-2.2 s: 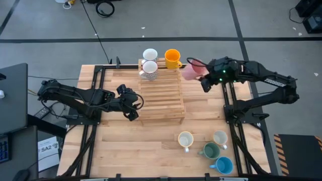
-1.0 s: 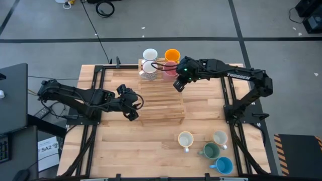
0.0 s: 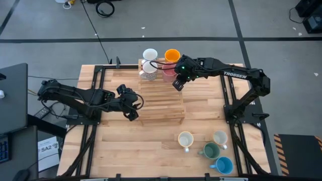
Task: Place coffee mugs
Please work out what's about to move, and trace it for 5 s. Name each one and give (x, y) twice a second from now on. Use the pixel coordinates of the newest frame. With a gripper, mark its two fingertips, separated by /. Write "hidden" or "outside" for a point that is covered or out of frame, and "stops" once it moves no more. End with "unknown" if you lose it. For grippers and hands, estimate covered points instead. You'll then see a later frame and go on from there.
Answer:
robot's right gripper: (176, 79)/(177, 78) (175, 79)/(177, 77) (175, 80)/(177, 77) (174, 80)/(177, 76) (175, 80)/(177, 76) (177, 77)/(180, 73) (184, 73)/(187, 70) (192, 58)/(196, 55) (186, 54)/(190, 51) (178, 54)/(182, 51) (176, 54)/(179, 52)

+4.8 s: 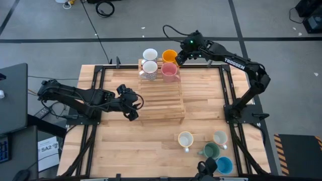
robot's left gripper: (138, 97)/(140, 103) (138, 97)/(140, 103) (138, 97)/(140, 103) (138, 97)/(140, 103) (138, 97)/(140, 103) (138, 98)/(141, 103) (141, 98)/(144, 103) (142, 102)/(145, 108) stops
robot's right gripper: (177, 55)/(180, 52) (176, 54)/(179, 51) (182, 56)/(185, 53) (188, 85)/(189, 81) (186, 119)/(186, 113) (187, 133)/(186, 127) (184, 135)/(183, 130) (183, 135)/(182, 130) (186, 135)/(185, 129) (187, 137)/(186, 131) (188, 138)/(187, 133)

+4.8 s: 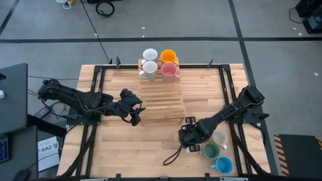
white mug with yellow rim: (187, 141) (190, 143) (192, 145) (188, 138) (178, 117) (171, 100) (173, 96) stops
robot's left gripper: (143, 102)/(145, 108) (143, 102)/(145, 108) (143, 102)/(145, 108) (143, 102)/(145, 108) (143, 102)/(145, 108) (143, 102)/(145, 108) (143, 102)/(145, 108) (143, 102)/(145, 108) (145, 102)/(148, 108) (153, 103)/(156, 108) (165, 107)/(168, 113)
robot's right gripper: (188, 138)/(187, 133) (188, 137)/(187, 134) (190, 139)/(190, 138) (190, 138)/(190, 138) (178, 116)/(178, 115) (175, 93)/(175, 92) stops

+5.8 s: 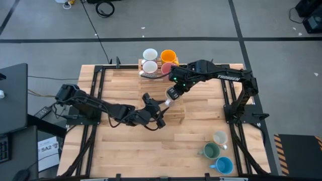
white mug with yellow rim: (173, 96) (171, 95) (170, 95) (168, 95) (166, 97) (164, 100) (163, 99) (163, 95) (162, 93) (161, 94) (155, 94)
robot's left gripper: (165, 101)/(169, 107) (166, 100)/(168, 104) (166, 101)/(167, 103) (166, 101)/(167, 103) (165, 103)/(165, 103) (168, 117)/(168, 117) (166, 111)/(166, 111) (161, 110)/(161, 110) (160, 105)/(160, 105) (158, 106)/(157, 107) (154, 107)/(153, 107)
robot's right gripper: (176, 92)/(177, 91) (175, 92)/(176, 92) (175, 93)/(177, 91) (174, 91)/(176, 89) (179, 88)/(181, 86) (178, 91)/(178, 88) (177, 92)/(178, 89) (178, 92)/(178, 89) stops

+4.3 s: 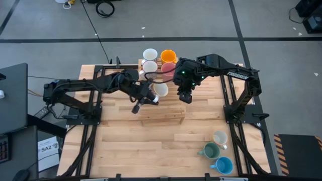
white mug with yellow rim: (160, 92) (158, 94) (153, 94) (153, 94) (153, 94) (153, 95) (154, 93) stops
robot's left gripper: (158, 104)/(158, 105) (156, 110)/(155, 110) (152, 106)/(152, 107) (152, 107)/(152, 107) (152, 107)/(152, 108) (153, 106)/(152, 108) (154, 105)/(152, 109) (153, 100)/(152, 104) (150, 100)/(148, 104) (143, 99)/(142, 102) (143, 113)/(143, 117)

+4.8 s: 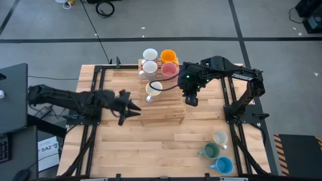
white mug with yellow rim: (153, 92) (153, 92) (153, 90) (153, 88) (153, 87) (151, 85) stops
robot's left gripper: (141, 109)/(141, 113) (151, 120)/(151, 124) (155, 107)/(156, 111) (152, 99)/(155, 103) (150, 96)/(152, 99) (148, 94)/(151, 97) (149, 102)/(152, 106) (149, 111)/(151, 115) stops
robot's right gripper: (183, 96)/(183, 93) (177, 103)/(177, 100) (176, 104)/(176, 100) (165, 98)/(166, 95) (161, 93)/(162, 90) (159, 90)/(160, 87) (165, 99)/(165, 96) (193, 111)/(193, 108) (209, 124)/(209, 121) (218, 128)/(218, 124) (220, 131)/(220, 127)

